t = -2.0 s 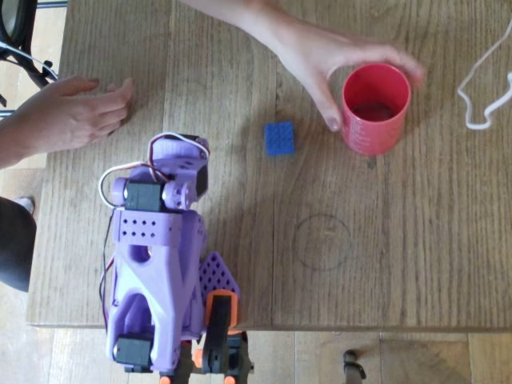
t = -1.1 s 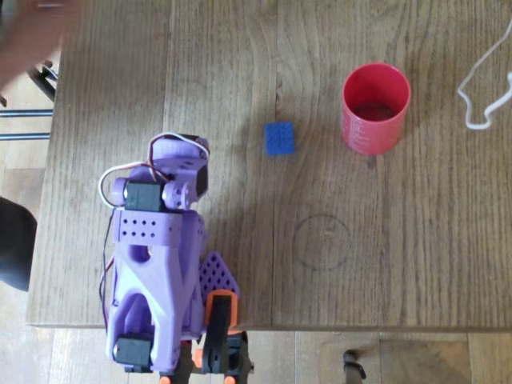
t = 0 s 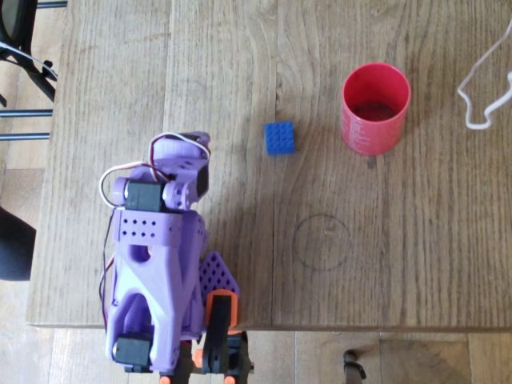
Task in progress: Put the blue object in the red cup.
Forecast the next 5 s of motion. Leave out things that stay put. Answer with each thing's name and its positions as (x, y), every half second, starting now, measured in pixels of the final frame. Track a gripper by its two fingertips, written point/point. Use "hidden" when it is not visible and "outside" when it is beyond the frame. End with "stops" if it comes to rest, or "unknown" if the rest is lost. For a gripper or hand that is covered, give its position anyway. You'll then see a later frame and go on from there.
blue toy brick: (279, 138) (279, 138) (279, 138) (279, 138) (279, 138) (279, 138) (279, 138) (279, 138) (281, 135) (283, 132) (286, 128)
purple robot gripper: (194, 163)/(190, 150) (194, 163)/(189, 153) (228, 132)/(225, 117) (249, 118)/(247, 94) (255, 119)/(255, 85) (261, 124)/(264, 84) (267, 131)/(272, 92) (273, 144)/(280, 104) (277, 149)/(284, 110) (280, 146)/(286, 111) (282, 143)/(288, 113)

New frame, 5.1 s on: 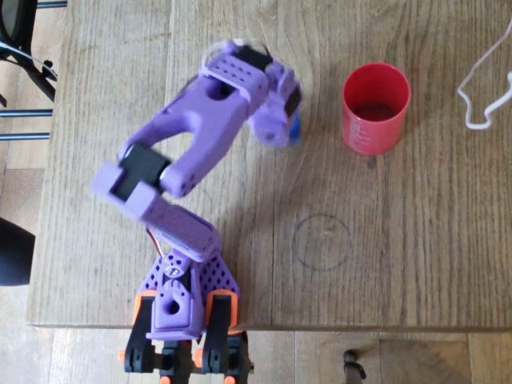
blue toy brick: (286, 127) (346, 41) (378, 66) (376, 96) (372, 116) (376, 117) stops
purple robot gripper: (282, 142)/(288, 113) (345, 60)/(339, 23) (376, 85)/(377, 46) (372, 92)/(362, 28) (364, 87)/(340, 0) (365, 85)/(344, 14) (341, 67)/(339, 57) (226, 0)/(215, 0) (164, 43)/(156, 41) (163, 98)/(156, 94) (178, 156)/(171, 150)

